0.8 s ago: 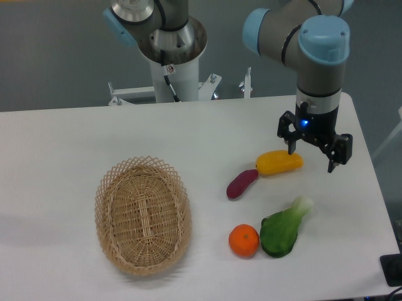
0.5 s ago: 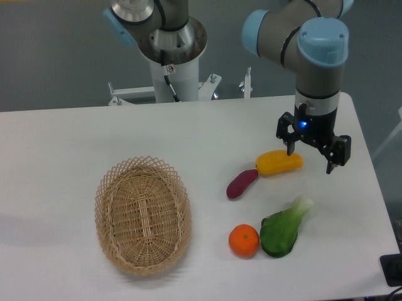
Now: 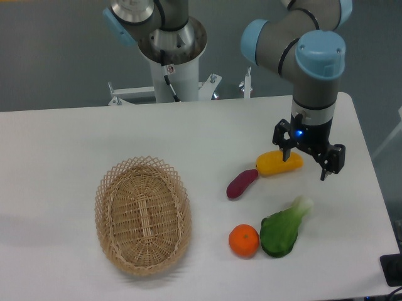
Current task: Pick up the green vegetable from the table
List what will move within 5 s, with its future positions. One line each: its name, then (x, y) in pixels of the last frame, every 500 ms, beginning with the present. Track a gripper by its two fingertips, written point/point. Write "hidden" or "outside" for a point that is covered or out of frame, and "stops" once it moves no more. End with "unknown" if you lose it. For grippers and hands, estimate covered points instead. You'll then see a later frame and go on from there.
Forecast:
green bok choy: (284, 229) (284, 229) (284, 229) (284, 229) (284, 229) (285, 231) (286, 232) (294, 243) (265, 231) (263, 230) (262, 228)
gripper: (321, 177)/(287, 160) (320, 191)/(287, 173) (323, 211)/(292, 191) (318, 207)/(292, 186) (314, 210)/(287, 189) (310, 211)/(295, 199) (309, 210)/(299, 202) (321, 218)/(308, 212) (286, 206)/(271, 201) stops

